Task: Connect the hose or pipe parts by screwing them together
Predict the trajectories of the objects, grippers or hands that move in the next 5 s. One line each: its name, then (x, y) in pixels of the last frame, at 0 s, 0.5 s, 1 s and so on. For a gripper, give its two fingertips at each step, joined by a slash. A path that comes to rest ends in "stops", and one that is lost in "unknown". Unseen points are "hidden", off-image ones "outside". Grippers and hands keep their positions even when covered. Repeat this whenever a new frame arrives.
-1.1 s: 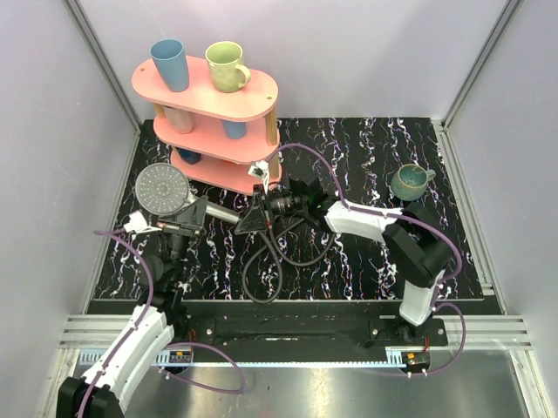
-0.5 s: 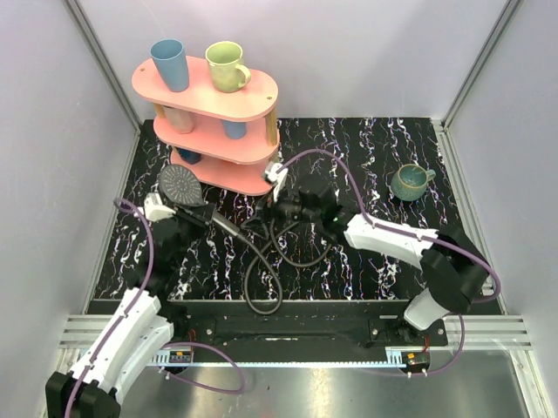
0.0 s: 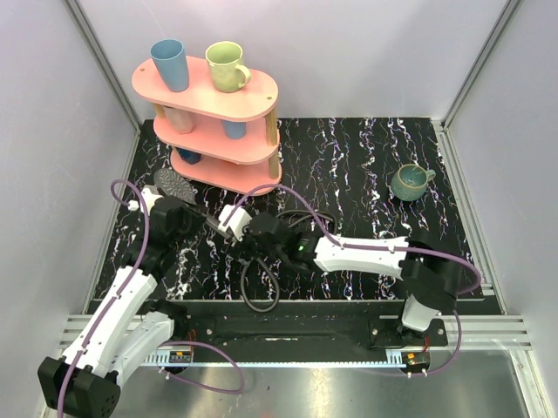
left gripper: (191, 206)/(198, 217) (192, 206)/(202, 214) (197, 204)/(210, 207) (200, 200)/(214, 205) (197, 201)/(210, 208) (193, 203)/(204, 212) (191, 204)/(200, 215) stops
right gripper: (222, 236)/(230, 226) (221, 234)/(228, 224) (237, 237)/(244, 221) (255, 217)/(264, 201) (247, 220)/(256, 206) (232, 229)/(240, 218) (224, 237)/(232, 227) (230, 242)/(237, 232) (235, 247)/(242, 236) (223, 237)/(230, 227) (220, 235)/(228, 224)

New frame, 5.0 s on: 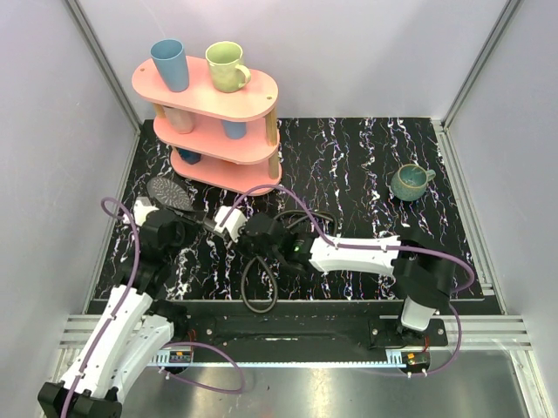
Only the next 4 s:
grey shower head: (181, 202) (186, 197) (181, 198) (168, 207) (163, 212) (164, 214) stops
left gripper: (191, 210)/(201, 219) (198, 204)/(212, 207) (189, 205)/(200, 215) (181, 214)/(184, 225) (181, 215)/(181, 227) (179, 197)/(192, 215) (185, 183)/(216, 202) (218, 206)/(237, 216) (218, 206)/(237, 218)
right gripper: (219, 235)/(227, 225) (236, 238)/(244, 220) (250, 225)/(260, 213) (269, 226)/(270, 207) (277, 226)/(276, 204) (283, 224)/(282, 198) (293, 215)/(294, 188) (322, 221)/(314, 200) (328, 225)/(319, 204)

